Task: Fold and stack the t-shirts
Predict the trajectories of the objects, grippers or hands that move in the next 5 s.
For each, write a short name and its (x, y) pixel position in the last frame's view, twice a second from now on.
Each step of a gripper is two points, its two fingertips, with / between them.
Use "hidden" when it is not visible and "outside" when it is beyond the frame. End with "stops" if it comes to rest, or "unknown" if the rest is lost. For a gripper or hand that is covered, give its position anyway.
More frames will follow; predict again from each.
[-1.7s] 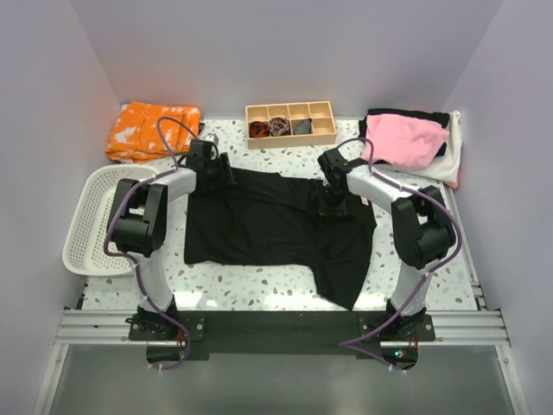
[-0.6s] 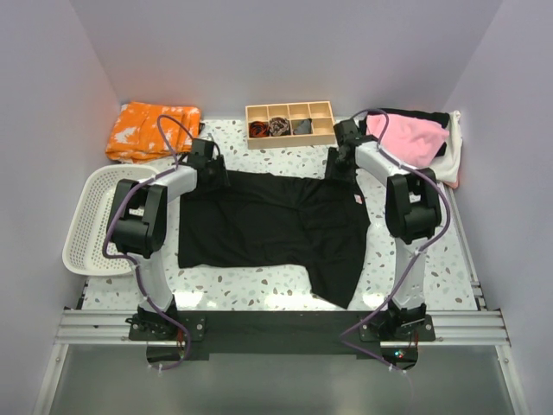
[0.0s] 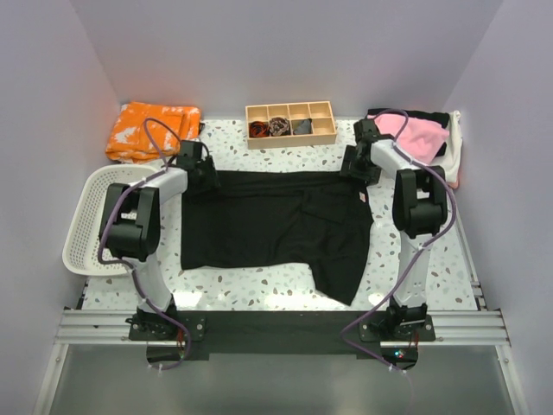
black t-shirt: (281, 224) (281, 224) (281, 224) (281, 224) (281, 224) (281, 224) (279, 222) (278, 217) (277, 209) (277, 203) (277, 203)
robot's left gripper: (202, 190)/(217, 185) (192, 165)/(209, 159) (184, 241)/(200, 231) (187, 273)/(201, 261) (184, 276)/(197, 262) (185, 267)/(190, 262) (189, 262)/(189, 262) (193, 242)/(193, 242) (190, 228)/(190, 228) (187, 217)/(187, 217) (184, 211)/(197, 201)
robot's right gripper: (346, 180)/(366, 184) (353, 158)/(380, 164) (352, 244)/(379, 253) (354, 274)/(380, 286) (347, 280)/(370, 291) (345, 285)/(355, 289) (347, 274)/(347, 274) (347, 246)/(347, 246) (348, 216)/(348, 216) (356, 199)/(356, 199) (344, 178)/(362, 183)

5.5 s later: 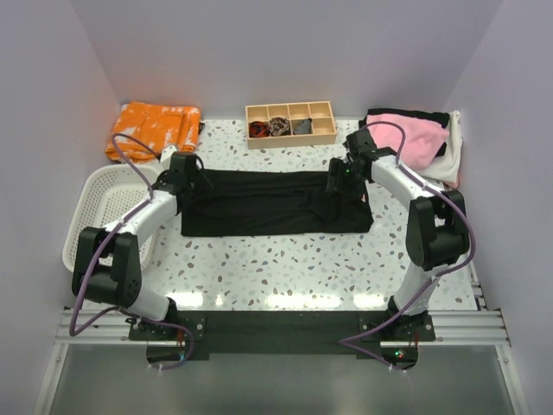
black t-shirt: (277, 203) (277, 203) (283, 212) (287, 224) (286, 236) (286, 236) (285, 235) (277, 228) (276, 225) (275, 225) (280, 228)
robot's left gripper: (190, 195)/(205, 185) (216, 183)/(229, 178) (216, 207)/(229, 202) (246, 266)/(259, 263) (258, 276)/(274, 278) (281, 183)/(299, 187) (302, 179)/(317, 183) (291, 156)/(305, 158) (285, 152)/(300, 155) (282, 152)/(296, 155) (276, 153)/(291, 155)
robot's right gripper: (326, 195)/(342, 199) (326, 191)/(343, 195) (329, 191)/(346, 195) (318, 174)/(336, 176) (286, 179)/(304, 178) (345, 152)/(371, 156) (332, 206)/(356, 208) (295, 256)/(313, 254) (271, 296)/(288, 287) (270, 294)/(287, 285) (299, 294)/(319, 283)

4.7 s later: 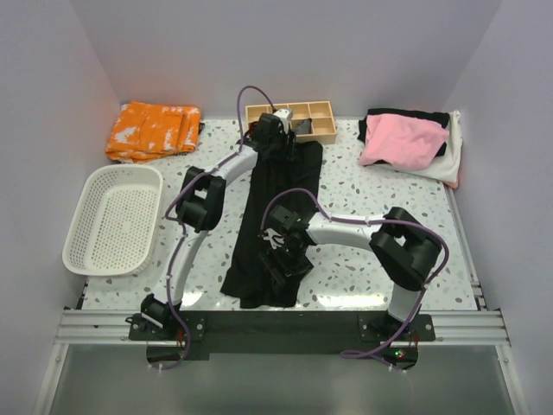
robot's left gripper: (280, 152)/(295, 155) (273, 155)/(288, 157) (263, 137)/(280, 138) (237, 213)/(254, 213) (238, 235)/(255, 233) (238, 240)/(255, 238) (238, 240)/(255, 239) (238, 243)/(255, 242) (235, 243)/(252, 241) (239, 279)/(255, 278) (241, 306)/(257, 305)
robot's right gripper: (276, 293)/(295, 284) (302, 295)/(322, 282) (302, 254)/(327, 244) (309, 246)/(332, 242) (311, 268)/(335, 259) (311, 278)/(334, 267) (304, 281)/(327, 270) (294, 291)/(316, 279) (302, 253)/(332, 242) (325, 279)/(354, 276) (322, 298)/(349, 296)

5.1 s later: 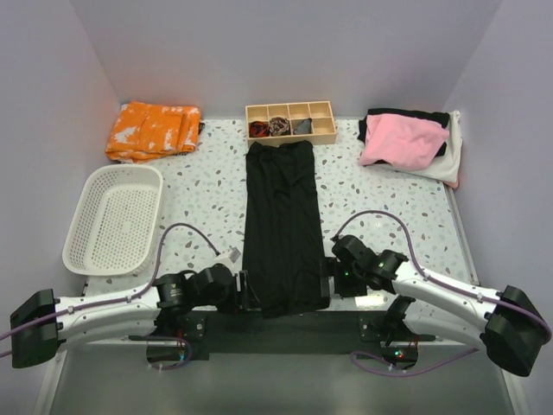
black t-shirt: (283, 231) (283, 231) (283, 229) (282, 219) (282, 202) stops
robot's left gripper: (244, 308)/(260, 306) (248, 305)/(256, 304) (245, 298)/(245, 298) (261, 269)/(261, 269) (250, 232)/(250, 232) (246, 210)/(252, 210) (241, 195)/(260, 193) (261, 220)/(274, 221) (264, 222)/(277, 223) (263, 220)/(276, 221) (261, 217)/(274, 218)
robot's right gripper: (317, 296)/(341, 296) (318, 295)/(322, 295) (320, 293)/(321, 293) (312, 259)/(313, 258) (313, 224)/(314, 224) (306, 205)/(316, 205) (303, 194)/(322, 193) (282, 230)/(299, 229) (279, 229)/(295, 228) (277, 226)/(294, 225) (274, 206)/(291, 204)

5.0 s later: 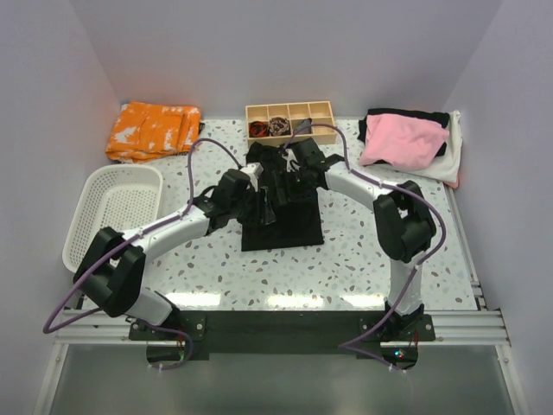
robot's left gripper: (261, 218)/(274, 218) (271, 222)/(283, 223) (271, 222)/(282, 223) (267, 209)/(278, 211) (260, 196)/(274, 200) (249, 175)/(271, 178) (229, 231)/(255, 230) (236, 240)/(260, 238) (244, 241)/(260, 239) (254, 243)/(254, 243) (253, 245)/(253, 245)
robot's right gripper: (274, 207)/(291, 205) (276, 181)/(295, 177) (289, 184)/(309, 180) (295, 227)/(313, 224) (298, 235)/(316, 232) (300, 223)/(321, 219) (315, 228)/(339, 230) (307, 235)/(327, 239) (305, 237)/(318, 241) (306, 240)/(309, 242) (312, 243)/(313, 243)

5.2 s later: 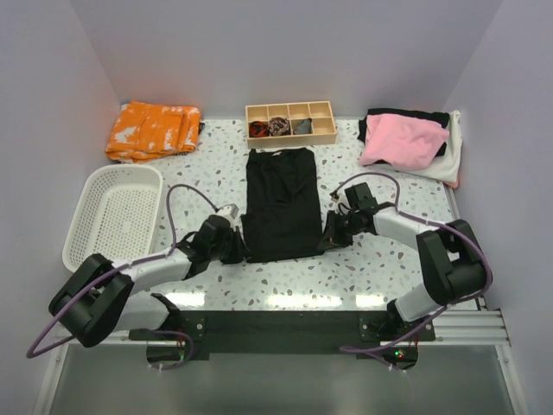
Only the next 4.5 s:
black t-shirt: (283, 207) (289, 233) (287, 219) (285, 205) (283, 196) stops
robot's left gripper: (250, 254)/(250, 254) (257, 284)/(257, 284) (264, 234)/(264, 234) (252, 188)/(252, 188) (234, 175)/(253, 172) (244, 163)/(263, 162) (267, 174)/(282, 174) (266, 163)/(281, 163) (263, 164)/(278, 166) (239, 139)/(258, 140)
robot's right gripper: (318, 249)/(319, 249) (327, 270)/(328, 271) (322, 223)/(323, 223) (307, 185)/(309, 185) (309, 157)/(326, 160) (295, 158)/(311, 160) (286, 167)/(300, 169) (289, 168)/(303, 170) (301, 167)/(317, 168) (314, 149)/(332, 149)

